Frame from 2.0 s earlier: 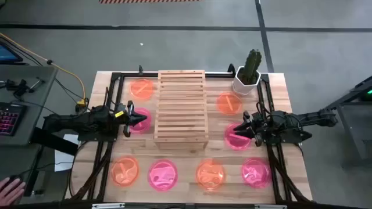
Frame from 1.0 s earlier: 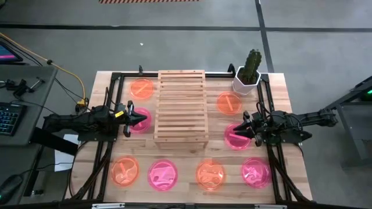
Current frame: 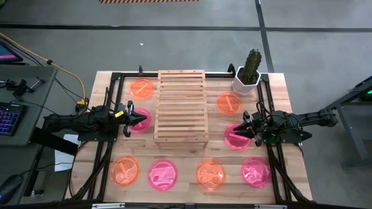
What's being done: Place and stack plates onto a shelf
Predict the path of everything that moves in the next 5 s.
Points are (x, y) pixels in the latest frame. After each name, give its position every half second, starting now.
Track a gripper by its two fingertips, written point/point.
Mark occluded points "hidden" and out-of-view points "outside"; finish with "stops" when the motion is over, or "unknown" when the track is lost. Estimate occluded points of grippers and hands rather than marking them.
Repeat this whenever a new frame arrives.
robot's right gripper: (235, 133)/(234, 130) (235, 133)/(234, 130) (235, 133)/(234, 130) (235, 133)/(234, 130) (235, 133)/(234, 130) (235, 133)/(234, 130) (234, 132)/(233, 129) (241, 107)/(239, 106) (229, 136)/(230, 135) (249, 148)/(252, 148) (249, 144)/(252, 144)

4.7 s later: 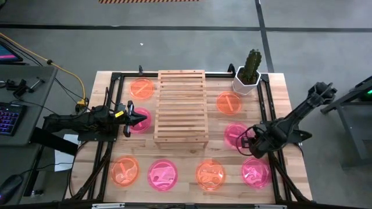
pink plastic plate: (238, 136) (238, 137) (238, 138) (238, 139) (238, 139) (235, 133) (225, 114) (203, 94) (184, 79) (180, 76) (182, 77)
robot's right gripper: (250, 146)/(253, 146) (248, 143)/(251, 143) (248, 142)/(251, 143) (248, 141)/(248, 141) (247, 138)/(247, 138) (255, 134)/(255, 134) (244, 109)/(244, 109) (216, 91)/(216, 91) (197, 74)/(197, 74) (194, 72)/(194, 72) (195, 72)/(195, 72)

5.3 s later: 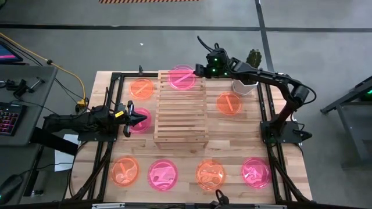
robot's left gripper: (147, 118)/(147, 118) (147, 118)/(147, 118) (147, 118)/(147, 118) (142, 111)/(142, 111) (132, 89)/(132, 90) (134, 91)/(138, 93) (138, 95)/(141, 98) (140, 96)/(142, 100) (141, 95)/(143, 99) (141, 96)/(143, 100) (142, 93)/(142, 93)
robot's right gripper: (194, 73)/(197, 74) (220, 88)/(226, 86) (226, 100)/(227, 96) (226, 95)/(225, 92) (222, 94)/(221, 91) stops

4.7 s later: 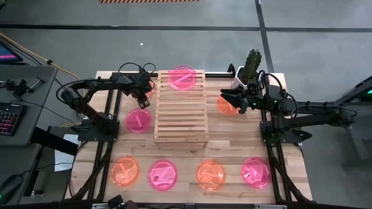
orange plastic plate: (142, 88) (135, 81) (134, 75) (160, 83) (183, 109) stops
robot's left gripper: (141, 97)/(143, 100) (140, 90)/(140, 90) (135, 79)/(135, 79) (158, 96)/(158, 96) (174, 122)/(174, 122) (175, 122)/(175, 122) (174, 120)/(172, 125) (163, 82)/(164, 86) (154, 80)/(154, 80) stops
robot's right gripper: (221, 94)/(221, 91) (221, 95)/(220, 91) (221, 95)/(220, 92) (222, 94)/(221, 90) (222, 94)/(221, 90) (221, 95)/(221, 91) (221, 94)/(221, 91) (199, 72)/(203, 69) (186, 55)/(186, 55) (186, 63)/(186, 63) (185, 67)/(185, 67)

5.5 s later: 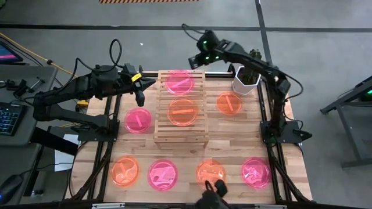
orange plastic plate: (229, 103) (229, 103) (229, 103) (229, 103) (229, 103) (229, 103) (229, 103) (229, 103) (228, 103) (228, 100) (225, 83)
robot's left gripper: (155, 80)/(155, 80) (154, 87)/(154, 87) stops
robot's right gripper: (194, 63)/(194, 63) (214, 82)/(214, 82) (222, 88)/(222, 88) (221, 90)/(221, 90) (221, 100)/(221, 100) (241, 112)/(242, 112) (238, 107)/(242, 110) (238, 106)/(241, 110) (241, 109)/(241, 109) (240, 102)/(240, 102) (244, 80)/(244, 80)

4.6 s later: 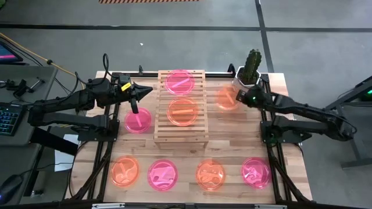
orange plastic plate: (228, 98) (224, 80) (197, 98) (184, 108) (183, 110) stops
robot's left gripper: (153, 88)/(153, 88) (152, 87)/(152, 87) (152, 87)/(152, 87) (152, 87)/(152, 87) (152, 87)/(152, 87) (152, 87)/(152, 87) (154, 92)/(154, 92) (153, 88)/(153, 88) (137, 93)/(140, 96) (136, 105)/(139, 109) (137, 108)/(139, 112)
robot's right gripper: (241, 98)/(241, 98) (239, 80)/(239, 80) (203, 96)/(203, 96) (199, 104)/(199, 104) (198, 107)/(198, 107) (197, 101)/(201, 101) (212, 92)/(213, 87) (211, 93)/(213, 88) (211, 96)/(213, 91) stops

